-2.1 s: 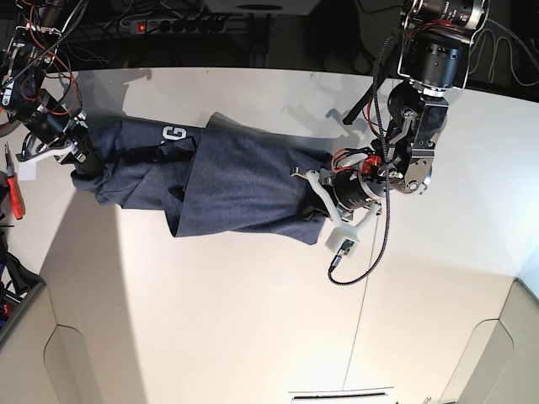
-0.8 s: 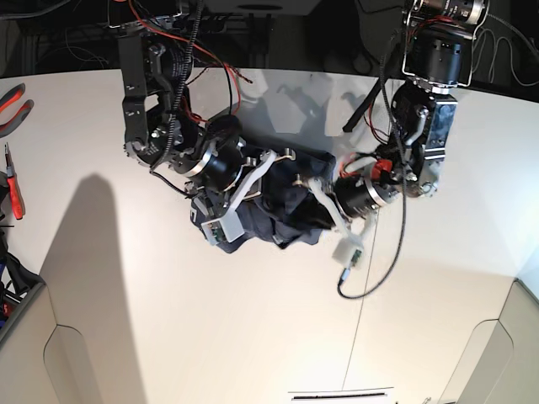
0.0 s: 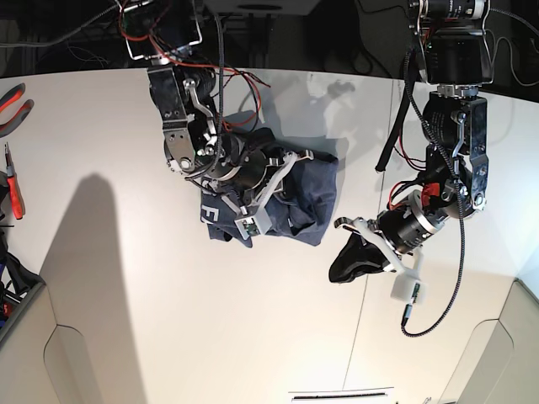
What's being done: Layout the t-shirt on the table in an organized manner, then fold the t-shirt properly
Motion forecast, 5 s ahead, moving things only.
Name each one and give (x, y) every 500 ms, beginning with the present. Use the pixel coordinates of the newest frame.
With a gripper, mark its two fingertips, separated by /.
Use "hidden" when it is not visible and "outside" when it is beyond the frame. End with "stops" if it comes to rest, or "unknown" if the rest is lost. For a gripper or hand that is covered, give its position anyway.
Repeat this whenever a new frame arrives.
navy blue t-shirt: (269, 189) (282, 190) (280, 191) (280, 193) (280, 192) (281, 194) (284, 188) (287, 177) (289, 176) (251, 194) (144, 212)
robot's left gripper: (330, 268)/(330, 268) (330, 266)/(330, 266) (330, 261)/(329, 261) (282, 216)/(281, 216) (277, 183)/(276, 182) (303, 188)/(302, 188) (319, 225)/(319, 224) (318, 261)/(318, 261) (382, 296)/(382, 296) (393, 292)/(392, 292) (392, 288)/(392, 288)
robot's right gripper: (288, 193)/(287, 194) (323, 226)/(305, 232) (292, 292)/(292, 293) (280, 240)/(279, 240) (258, 210)/(258, 210) (255, 211)/(254, 211) (266, 192)/(266, 192) (267, 192)/(267, 192) (289, 209)/(289, 210) (275, 187)/(274, 187) (129, 216)/(129, 216)

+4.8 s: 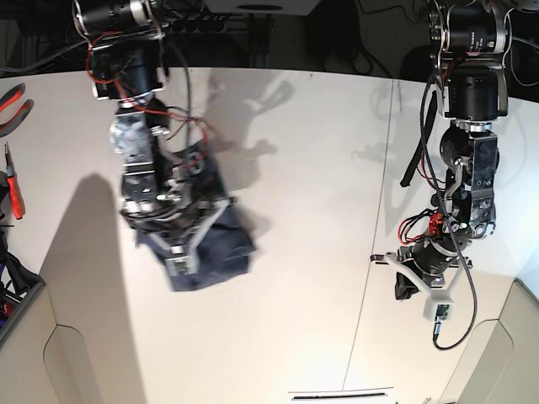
navy blue t-shirt: (194, 221) (69, 200) (65, 198) (61, 195) stops
robot's left gripper: (392, 288)/(391, 288) (392, 288)/(392, 288) (392, 288)/(392, 288) (393, 246)/(392, 246) (468, 139)/(468, 139) (466, 32)/(466, 32) outside (379, 6)/(378, 5) outside (408, 8)/(407, 8) outside
robot's right gripper: (190, 216)/(190, 216) (71, 205)/(71, 205) (59, 268)/(59, 268) (58, 203)/(58, 203) (59, 138)/(59, 138) (89, 88)/(89, 88) (107, 46)/(106, 46) (127, 13)/(126, 12) outside (158, 10)/(157, 10) (150, 2)/(149, 2)

